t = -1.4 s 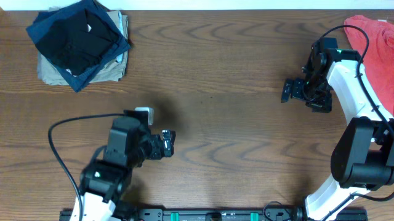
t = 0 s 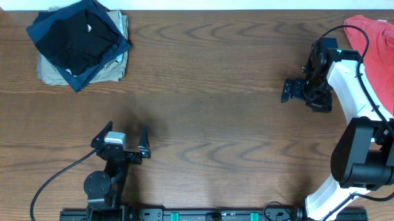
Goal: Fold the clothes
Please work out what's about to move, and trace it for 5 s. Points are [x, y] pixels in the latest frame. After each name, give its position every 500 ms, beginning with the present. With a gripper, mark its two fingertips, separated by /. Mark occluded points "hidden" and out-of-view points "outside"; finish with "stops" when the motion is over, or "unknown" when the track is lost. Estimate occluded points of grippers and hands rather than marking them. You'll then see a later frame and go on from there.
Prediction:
robot's left gripper: [113, 122]/[146, 126] [103, 125]/[134, 123] stops
robot's right gripper: [284, 101]/[312, 110] [284, 101]/[312, 110] [284, 101]/[312, 110] [284, 101]/[312, 110] [268, 92]/[299, 96] [262, 88]/[297, 86] [258, 124]/[288, 117] [267, 134]/[296, 125] [275, 128]/[308, 120] [281, 123]/[316, 117] [278, 127]/[311, 120]

